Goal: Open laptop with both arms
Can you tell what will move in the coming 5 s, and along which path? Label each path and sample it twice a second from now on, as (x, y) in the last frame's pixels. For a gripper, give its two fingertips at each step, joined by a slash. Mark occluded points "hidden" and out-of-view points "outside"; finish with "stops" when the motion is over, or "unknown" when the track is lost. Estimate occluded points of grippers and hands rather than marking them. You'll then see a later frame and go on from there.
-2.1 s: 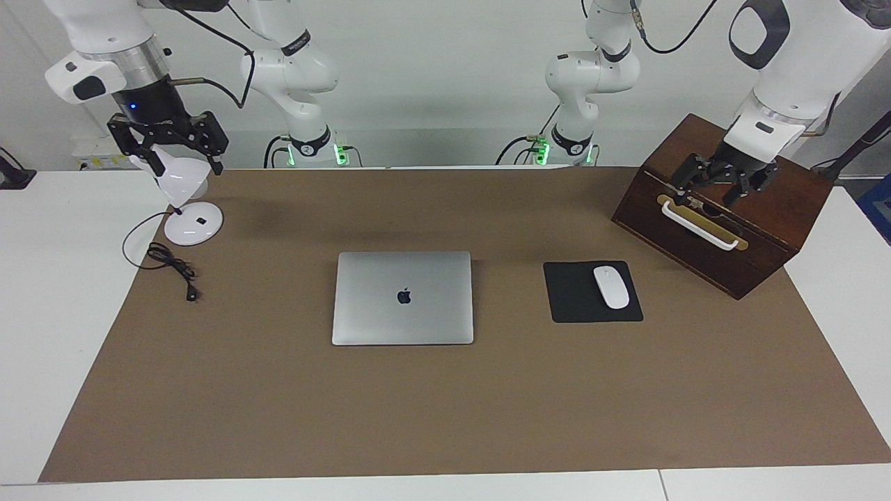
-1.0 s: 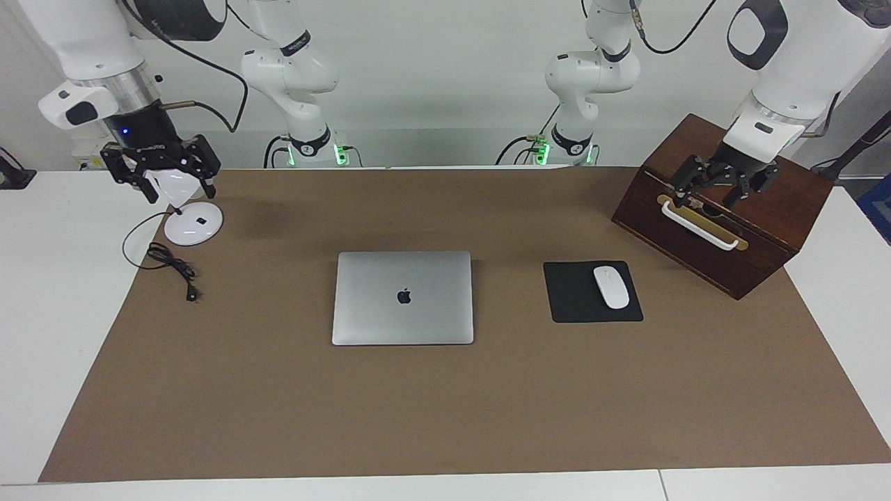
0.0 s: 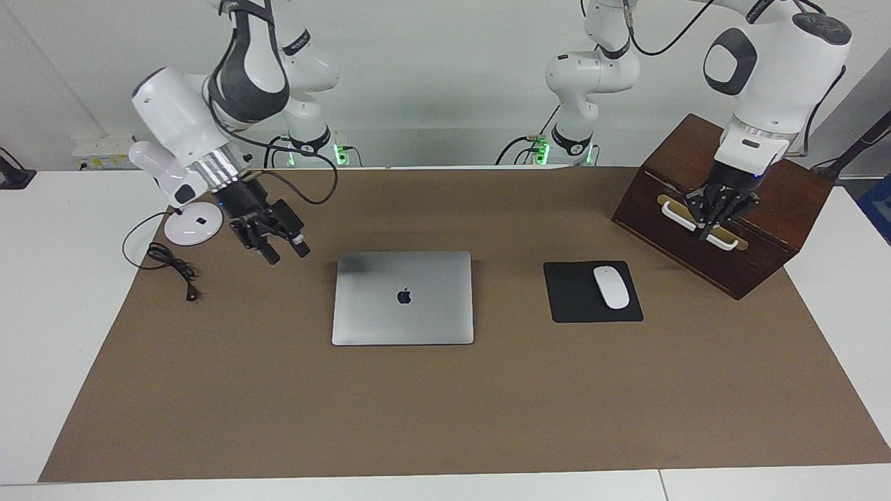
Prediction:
robot's left gripper: (701, 235)/(702, 235) (659, 253)/(659, 253) (590, 241)/(590, 241) (539, 229)/(539, 230) (492, 232)/(492, 232) (480, 237)/(480, 237) (477, 241)/(477, 241) (468, 253)/(468, 253) (465, 259)/(465, 259) (463, 263)/(464, 263) (462, 267)/(463, 267)
robot's right gripper: (275, 262)/(303, 255) (347, 233)/(365, 234) (352, 222)/(364, 229) (370, 221)/(383, 229) (378, 222)/(391, 232) (379, 228)/(393, 240) (379, 232)/(393, 243) (381, 235)/(396, 246) stops

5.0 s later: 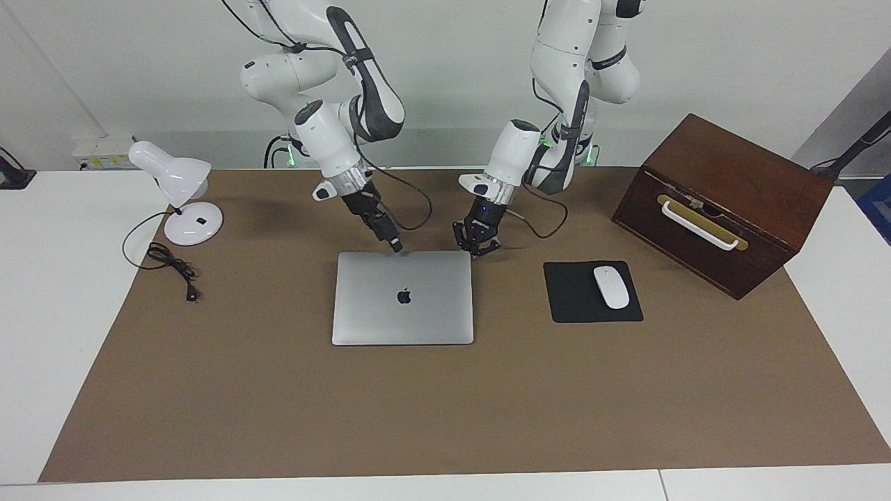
robot's right gripper: (383, 240)/(398, 250) (393, 241)/(408, 251) (400, 248)/(414, 257) (405, 243)/(421, 252) (396, 255)/(412, 266) (396, 268)/(411, 279) (404, 270)/(419, 278) (401, 290)/(415, 297) (397, 310)/(412, 317) (397, 319)/(411, 325) (410, 314)/(425, 320)

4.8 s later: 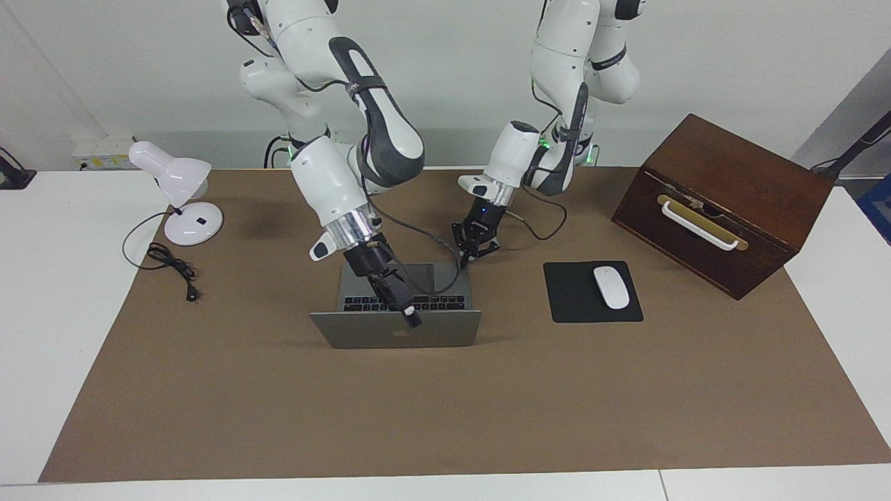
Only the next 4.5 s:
robot's left gripper: (461, 268)/(462, 268) (461, 268)/(462, 268) (465, 270)/(465, 270) (489, 248)/(494, 250) (551, 229)/(592, 237) (661, 197)/(706, 198) (704, 184)/(751, 180) (702, 192)/(747, 188) stops
robot's right gripper: (401, 319)/(415, 325) (445, 275)/(457, 276) (406, 214)/(428, 177) (279, 208)/(328, 184) (204, 180)/(254, 179) (181, 198)/(230, 197) (163, 187)/(216, 188) (162, 191)/(215, 192) (163, 195)/(216, 195) (170, 198)/(222, 198)

